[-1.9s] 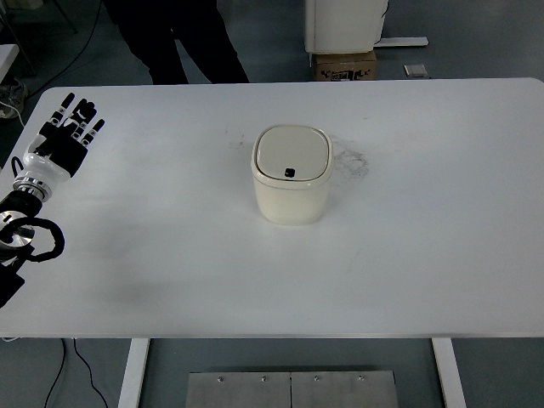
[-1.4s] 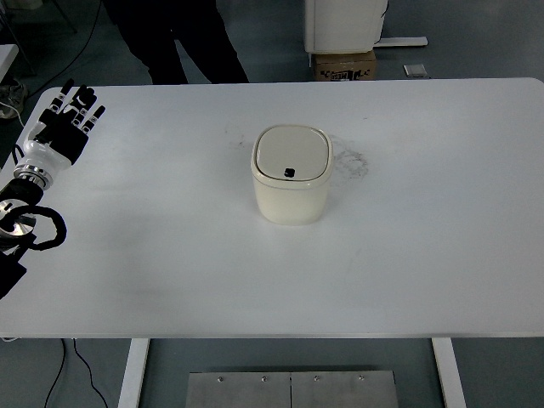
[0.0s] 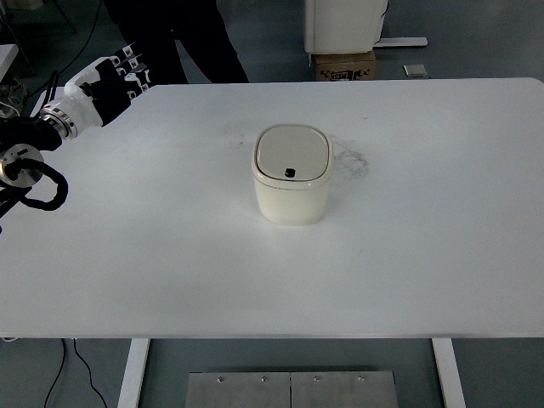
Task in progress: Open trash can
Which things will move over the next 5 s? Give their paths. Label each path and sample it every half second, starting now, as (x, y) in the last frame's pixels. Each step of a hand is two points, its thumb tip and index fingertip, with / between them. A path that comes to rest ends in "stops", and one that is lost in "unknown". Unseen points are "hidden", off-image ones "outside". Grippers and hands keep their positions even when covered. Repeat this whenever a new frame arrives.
black and white robot hand: (155, 76)/(139, 43) (203, 124)/(214, 69) (219, 157)/(260, 93) (237, 167)/(288, 104) (254, 179)/(307, 119) (253, 190)/(306, 133) (252, 200)/(305, 145) (255, 208)/(310, 153) (257, 212)/(311, 159) (259, 213)/(312, 160) (260, 208)/(314, 155)

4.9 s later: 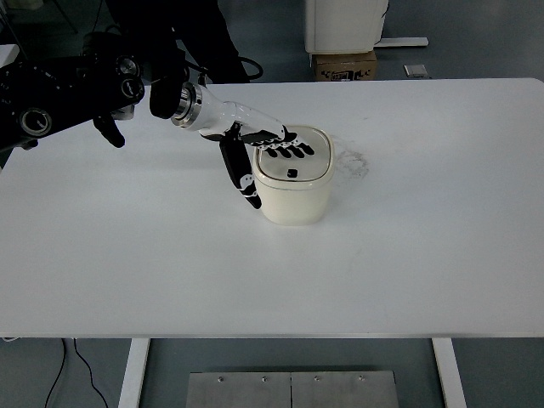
small cream trash can with hinged lid: (294, 175) (300, 178) (305, 180) (305, 180) (304, 180) (302, 180) (302, 180) (302, 180) (301, 179) (301, 171) (301, 165)
black and white robot hand: (259, 207)/(313, 154) (267, 216)/(323, 162) (273, 222)/(329, 168) (273, 223)/(329, 169) (272, 223)/(327, 170) (271, 218)/(327, 164) (279, 220)/(335, 165) (281, 228)/(337, 173) (286, 207)/(342, 149) (283, 144)/(326, 78) (230, 73)/(260, 22)

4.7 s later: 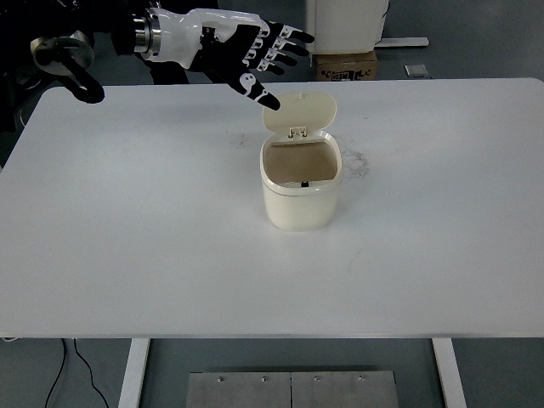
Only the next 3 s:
black and white robot hand: (278, 108)/(313, 39) (196, 49)/(222, 10) (118, 21)/(104, 3) (75, 62)/(55, 54) (49, 71)/(24, 69) (56, 90)/(33, 84) (65, 117)/(45, 114)

